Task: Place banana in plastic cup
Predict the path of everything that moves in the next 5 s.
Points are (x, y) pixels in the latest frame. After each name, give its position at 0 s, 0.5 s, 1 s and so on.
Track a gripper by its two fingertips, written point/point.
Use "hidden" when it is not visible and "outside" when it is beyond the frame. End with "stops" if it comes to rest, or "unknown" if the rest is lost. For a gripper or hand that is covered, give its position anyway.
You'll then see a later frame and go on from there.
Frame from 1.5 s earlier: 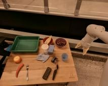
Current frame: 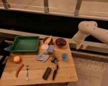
robot's right gripper: (70, 43)/(79, 49) (65, 41)/(74, 46) (63, 40)/(71, 45) (56, 38)/(64, 42) (55, 38)/(63, 42) (56, 37)/(64, 40) (51, 34)/(59, 37) (49, 33)/(56, 36) (46, 34)/(54, 37) (45, 35)/(52, 38) (44, 37)/(51, 40)

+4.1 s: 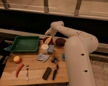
peeled banana: (48, 40) (48, 40) (48, 40) (48, 40) (48, 40) (48, 40) (48, 38) (49, 35) (53, 38) (55, 41) (57, 43)
robot's right gripper: (46, 34)/(53, 37) (44, 35)/(51, 39) (44, 37)/(51, 40) (44, 39)/(51, 42) (45, 40)/(50, 42) (47, 41)/(48, 41) (48, 38)/(48, 38) (50, 35)/(50, 35) (55, 38)/(55, 38) (59, 41)/(59, 41) (59, 41)/(59, 41)

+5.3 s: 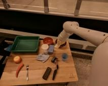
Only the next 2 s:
peeled banana: (58, 45) (62, 54) (61, 57) (63, 57) (64, 57)
robot's right gripper: (59, 44)/(60, 44) (63, 52)/(64, 53) (62, 56)/(63, 56) (61, 54)/(67, 58) (60, 52)/(70, 59)

